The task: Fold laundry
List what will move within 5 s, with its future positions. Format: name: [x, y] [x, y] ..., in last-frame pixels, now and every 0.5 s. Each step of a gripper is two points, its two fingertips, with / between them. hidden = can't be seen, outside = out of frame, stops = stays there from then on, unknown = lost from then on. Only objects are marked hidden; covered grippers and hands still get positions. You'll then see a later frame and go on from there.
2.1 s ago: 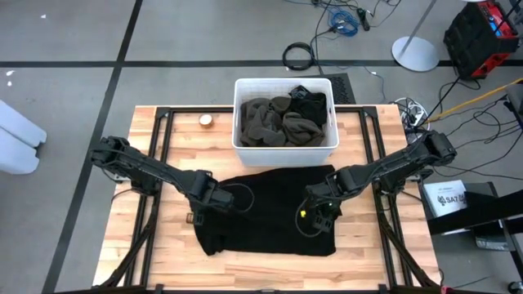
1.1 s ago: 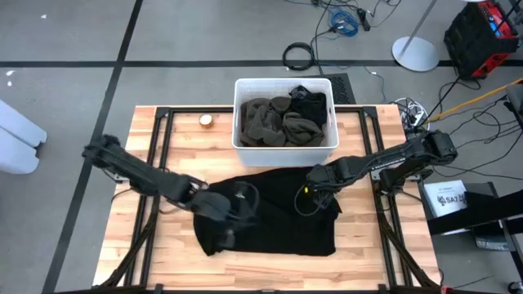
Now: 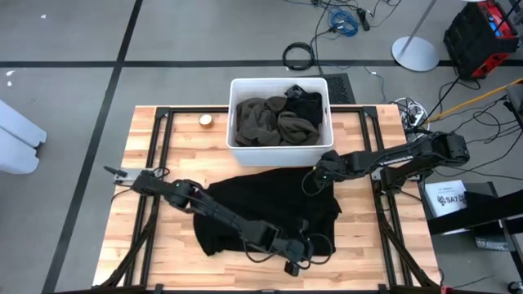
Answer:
black T-shirt: [270, 214] [270, 214] [270, 214] [265, 218] [260, 221] [239, 220] [223, 220] [217, 223] stops
robot's left gripper: [315, 245]/[314, 250] [307, 244]/[305, 250] [301, 243]/[301, 243] [304, 250]/[304, 250] [291, 257]/[291, 257] [250, 245]/[250, 245] [219, 235]/[219, 235] [191, 234]/[191, 234] [180, 227]/[179, 232] [179, 228]/[178, 238] [183, 230]/[183, 241]
robot's right gripper: [324, 175]/[331, 171] [322, 178]/[329, 174] [322, 180]/[328, 177] [321, 182]/[321, 182] [311, 189]/[311, 189] [284, 194]/[284, 194] [237, 194]/[237, 194] [211, 184]/[211, 184] [209, 183]/[210, 181] [208, 179]/[210, 170] [222, 179]/[223, 169]

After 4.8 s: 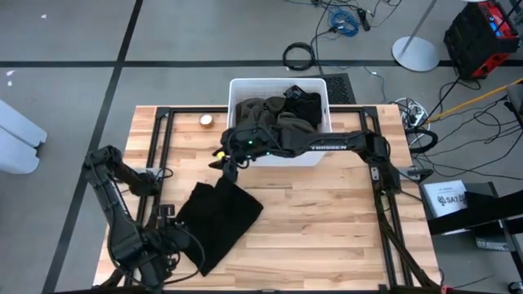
black T-shirt: [217, 223] [217, 222] [217, 222] [217, 222] [221, 225] [233, 228] [245, 229] [246, 229] stops
robot's left gripper: [180, 226]/[180, 237] [185, 231]/[186, 242] [194, 234]/[195, 245] [196, 214]/[201, 224] [189, 194]/[196, 200] [228, 205]/[232, 212] [258, 190]/[261, 197] [228, 203]/[231, 210] [217, 221]/[220, 230] [224, 213]/[227, 222] [224, 214]/[226, 222]
robot's right gripper: [208, 165]/[211, 155] [259, 209]/[259, 198] [280, 254]/[275, 241] [279, 245]/[275, 233] [277, 246]/[273, 234] [277, 246]/[273, 234] [279, 245]/[276, 233] [282, 245]/[279, 234] [275, 231]/[276, 220] [271, 200]/[276, 192] [267, 205]/[273, 195]

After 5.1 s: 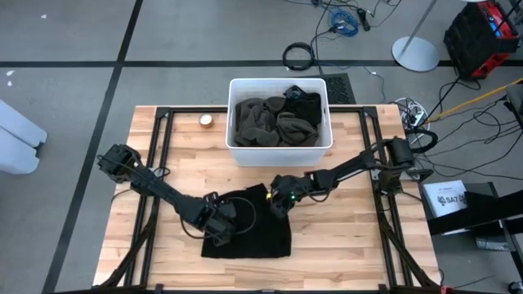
black T-shirt: [247, 225] [251, 226] [255, 228] [257, 230] [260, 234] [270, 225] [282, 169] [291, 115] stops
robot's left gripper: [225, 214]/[227, 222] [227, 214]/[229, 222] [239, 212]/[242, 220] [249, 209]/[252, 216] [244, 202]/[246, 211] [229, 183]/[232, 192] [218, 187]/[223, 196] [232, 192]/[235, 201] [233, 183]/[236, 192] stops
robot's right gripper: [266, 210]/[271, 200] [251, 215]/[252, 207] [250, 213]/[253, 206] [253, 218]/[257, 210] [256, 218]/[256, 217] [261, 218]/[261, 217] [282, 193]/[282, 191] [289, 95]/[289, 93] [270, 81]/[271, 80] [275, 111]/[276, 110] [277, 108]/[282, 103]

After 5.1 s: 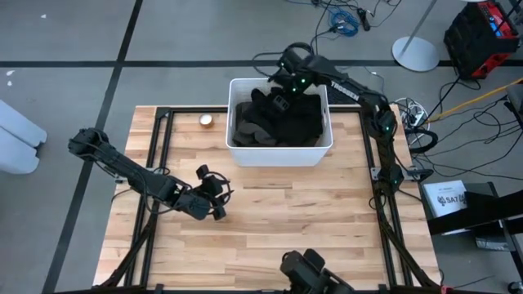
robot's left gripper: [230, 182]/[234, 190] [231, 180]/[234, 189] [246, 172]/[249, 181] [247, 153]/[250, 162] [227, 137]/[232, 147] [216, 137]/[221, 146] [213, 137]/[218, 145] [210, 148]/[214, 155] [216, 166]/[217, 174] [212, 172]/[212, 180] [208, 162]/[211, 169]
robot's right gripper: [277, 106]/[283, 100] [279, 89]/[287, 81] [311, 94]/[318, 83] [353, 105]/[357, 91] [360, 123]/[364, 111] [332, 161]/[327, 149] [325, 172]/[323, 161] [319, 180]/[320, 168] [319, 182]/[320, 170] [318, 179]/[319, 166] [320, 186]/[320, 173]

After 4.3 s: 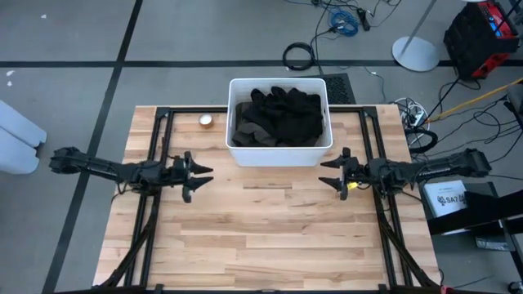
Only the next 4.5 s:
robot's left gripper: [214, 170]/[214, 178] [209, 164]/[211, 171] stops
robot's right gripper: [318, 177]/[320, 165] [319, 184]/[319, 171] [320, 186]/[320, 173] [321, 187]/[320, 174] [324, 187]/[323, 173] [329, 189]/[326, 174] stops

